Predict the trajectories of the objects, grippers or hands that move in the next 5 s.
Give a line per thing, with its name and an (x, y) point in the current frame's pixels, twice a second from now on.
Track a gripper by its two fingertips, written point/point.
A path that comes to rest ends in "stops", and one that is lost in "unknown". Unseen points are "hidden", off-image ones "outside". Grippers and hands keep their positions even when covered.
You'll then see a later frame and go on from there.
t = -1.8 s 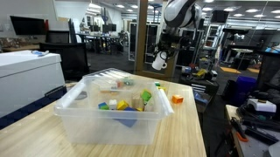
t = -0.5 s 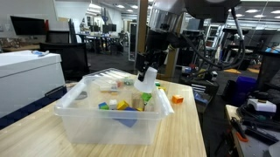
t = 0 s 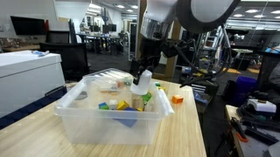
white mug: (142, 83) (142, 113) (140, 119) (137, 124) (134, 127) stops
dark green toy brick: (157, 84) (157, 84) (157, 84) (157, 84) (157, 84) (157, 84) (157, 84) (157, 84) (159, 83) (158, 70) (151, 60)
black robot gripper: (135, 84)/(140, 81) (132, 81)/(146, 74) (139, 75)/(153, 70) (146, 69)/(160, 67) (152, 65)/(166, 65) (153, 76)/(167, 75) (153, 82)/(167, 81) (153, 83)/(165, 84) (156, 82)/(161, 82) (155, 70)/(160, 70) (147, 60)/(152, 59)

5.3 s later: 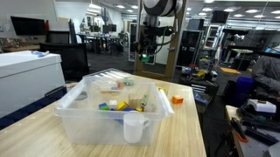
dark green toy brick: (145, 58) (136, 72) (135, 76) (139, 87) (143, 99) (144, 123) (145, 130) stops
black robot gripper: (141, 58)/(146, 57) (131, 73)/(136, 70) (128, 79)/(134, 75) (133, 90)/(139, 83) (134, 95)/(144, 84) (131, 86)/(144, 74) (139, 70)/(153, 63) (154, 57)/(169, 56) (157, 74)/(172, 71) (158, 82)/(172, 77) (152, 84)/(166, 81)

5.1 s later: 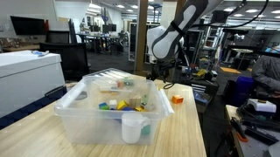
white mug: (133, 128) (133, 128) (132, 128) (132, 128) (132, 128) (132, 128) (129, 130) (125, 135) stops
dark green toy brick: (145, 130) (145, 130) (145, 130) (144, 130) (144, 130) (144, 130) (143, 134) (138, 140) stops
long yellow toy brick: (157, 89) (157, 89) (156, 90) (154, 87) (152, 81) (146, 71) (147, 78) (153, 102) (163, 102) stops
clear plastic bin: (113, 110) (113, 110) (112, 110) (112, 110) (112, 110) (112, 110) (110, 113) (108, 115) stops
black robot gripper: (151, 84)/(165, 82) (147, 84)/(162, 82) (147, 88)/(160, 86) (146, 87)/(156, 86) (147, 80)/(154, 79) (141, 72)/(147, 69) (143, 84)/(150, 77) (148, 81)/(155, 76) (154, 74)/(163, 69) (160, 83)/(169, 77) (165, 92)/(175, 84)

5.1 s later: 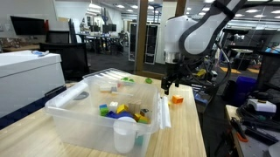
long yellow toy brick: (163, 102) (163, 102) (163, 102) (163, 102) (163, 103) (161, 103) (156, 91) (147, 76) (138, 60) (133, 70) (130, 89)
black robot gripper: (166, 94)/(177, 86) (165, 100)/(175, 91) (163, 101)/(174, 92) (158, 101)/(169, 94) (151, 103)/(162, 97) (152, 103)/(161, 98) (150, 91)/(157, 88) (142, 76)/(149, 72) (133, 60)/(140, 56) (128, 71)/(135, 66) (123, 91)/(131, 85)

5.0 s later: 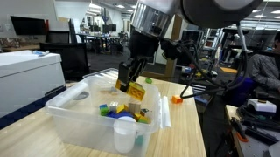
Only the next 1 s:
long yellow toy brick: (130, 89) (118, 98) (92, 125)
black robot gripper: (123, 91)/(131, 85) (111, 100)/(119, 92) (106, 101)/(122, 89)

